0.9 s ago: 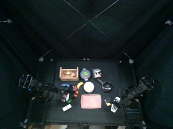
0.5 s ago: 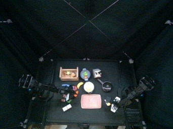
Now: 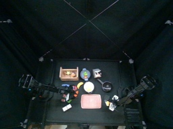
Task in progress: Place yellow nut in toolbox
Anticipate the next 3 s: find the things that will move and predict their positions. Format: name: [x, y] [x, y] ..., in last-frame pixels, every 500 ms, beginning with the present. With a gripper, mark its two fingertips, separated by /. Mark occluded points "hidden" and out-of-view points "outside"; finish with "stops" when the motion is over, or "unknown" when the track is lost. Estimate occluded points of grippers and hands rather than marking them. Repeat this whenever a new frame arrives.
yellow nut: [105, 100] [100, 97] [91, 89] [81, 84] [73, 74] [72, 74] [71, 75]
left gripper: [77, 94]/[77, 90] [74, 96]/[75, 92] [72, 95]/[72, 92] [71, 89]/[71, 86] stops
right gripper: [105, 102]/[106, 99] [100, 99]/[101, 96] [91, 90]/[91, 88] [80, 85]/[81, 82] [72, 76]/[74, 73] [72, 75]/[73, 73] [71, 76]/[73, 72]

